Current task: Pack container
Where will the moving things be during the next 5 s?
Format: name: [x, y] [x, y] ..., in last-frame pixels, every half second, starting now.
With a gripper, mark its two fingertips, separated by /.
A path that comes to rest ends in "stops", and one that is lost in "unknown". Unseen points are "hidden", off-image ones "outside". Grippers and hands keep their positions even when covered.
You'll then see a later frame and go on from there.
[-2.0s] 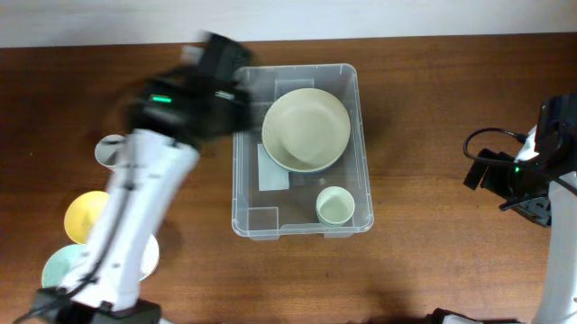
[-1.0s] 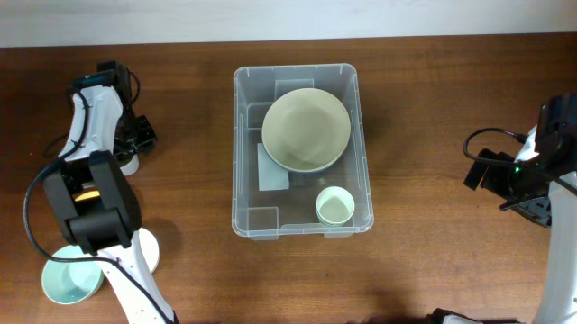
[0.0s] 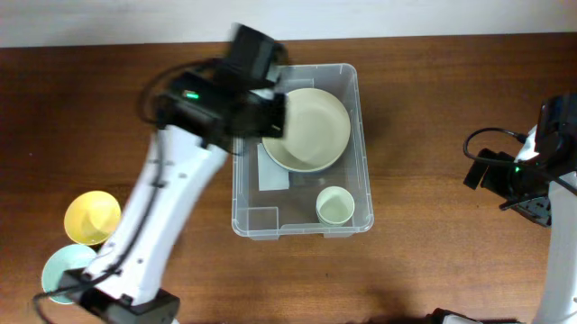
grey cup: hidden [328, 184] [336, 206] [333, 206] [336, 204] [334, 204] [334, 204] [330, 204] [325, 205] stops
robot's left gripper: [272, 118]/[273, 118] [348, 182]/[349, 182] [337, 190]/[363, 201] [287, 157]/[313, 163] [125, 126]/[164, 110] [113, 129]/[152, 111] [113, 128]/[151, 110] [113, 128]/[151, 110] [113, 128]/[151, 110] [109, 140]/[149, 122] [102, 181]/[145, 165]
robot's right gripper: [470, 183]/[519, 209] [470, 183]/[519, 209] [470, 183]/[519, 209] [470, 182]/[519, 209] [459, 127]/[459, 127] [379, 116]/[379, 116] [361, 135]/[361, 135] [354, 136]/[354, 136] [351, 136]/[351, 136] [388, 141]/[418, 143] [441, 168]/[479, 178]

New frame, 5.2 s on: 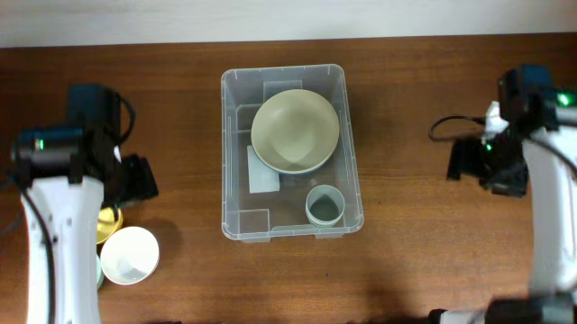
small white bowl: [130, 256] [130, 256] [131, 255] [132, 254] [133, 253] [177, 168] [253, 178] [258, 207] [265, 203] stops
robot's left gripper: [101, 208]/[145, 190] [135, 237]/[175, 218] [133, 252]/[167, 227] [148, 252]/[171, 235] [158, 236]/[158, 236] [211, 152]/[212, 152] [281, 173]/[281, 173] [282, 208]/[288, 209] [260, 177]/[285, 178] [97, 152]/[136, 131] [105, 215]/[134, 193]
robot's right gripper: [449, 178]/[489, 190] [432, 205]/[487, 215] [427, 205]/[481, 214] stops

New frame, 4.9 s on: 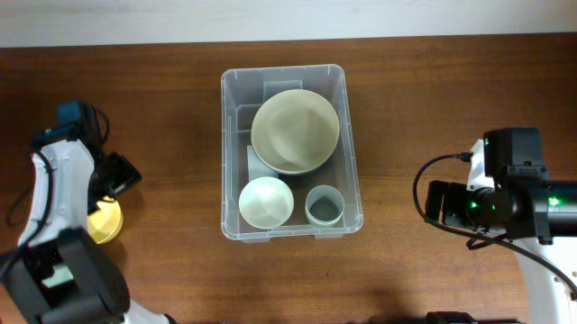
small yellow bowl: [93, 218] [96, 215] [99, 215] [119, 186] [185, 144] [269, 171] [268, 185] [267, 200] stops
robot's left gripper: [100, 208]/[130, 185] [119, 208]/[132, 199] [124, 205]/[128, 201] [137, 191]/[137, 191] [223, 129]/[223, 129] [294, 177]/[294, 177] [280, 190]/[304, 194] [191, 158]/[219, 152] [50, 226]/[78, 192] [91, 259]/[114, 229] [98, 261]/[120, 233]

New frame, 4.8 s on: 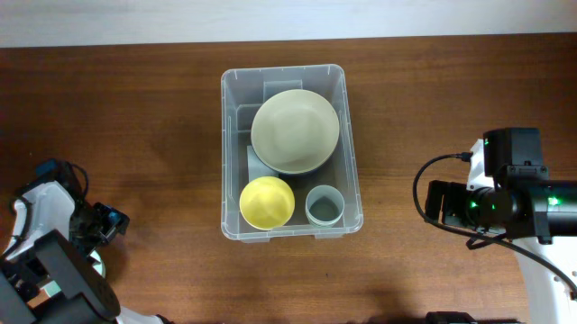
small teal bowl: [75, 272] [76, 271] [87, 266] [126, 239] [200, 204] [261, 181] [268, 201] stops
robot's left gripper: [98, 261]/[121, 233] [97, 260]/[118, 233] [109, 248]/[109, 248] [132, 193]/[132, 193] [248, 136]/[248, 136] [282, 180]/[282, 180] [276, 185]/[292, 186] [182, 129]/[209, 122] [89, 138]/[135, 112] [86, 147]/[136, 123] [99, 198]/[150, 176]
robot's right gripper: [427, 205]/[481, 215] [427, 205]/[481, 214] [427, 205]/[481, 214] [427, 205]/[481, 215] [427, 204]/[481, 214] [427, 204]/[481, 214] [427, 204]/[481, 214] [420, 154]/[469, 162] [407, 114]/[452, 119] [418, 121]/[468, 124] [426, 187]/[476, 196]

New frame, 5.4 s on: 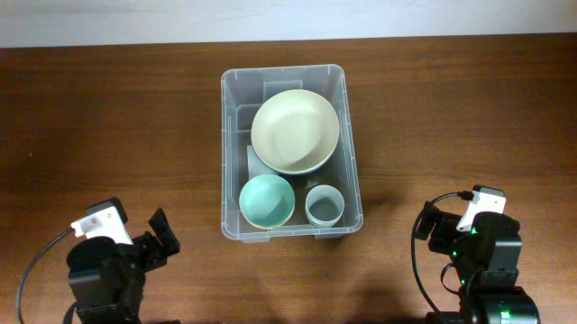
robot's right gripper: [427, 204]/[475, 216] [425, 205]/[473, 217] [426, 212]/[475, 223] [423, 217]/[471, 227] [419, 197]/[468, 201] [408, 199]/[458, 195] stops

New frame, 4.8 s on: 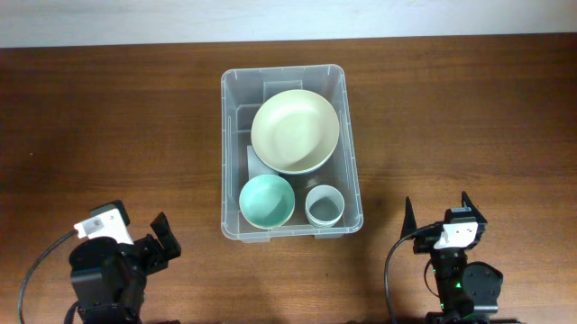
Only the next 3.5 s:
robot's left gripper: [112, 235]/[162, 215] [132, 207]/[183, 199] [153, 197]/[205, 203] [148, 203]/[199, 206] stops

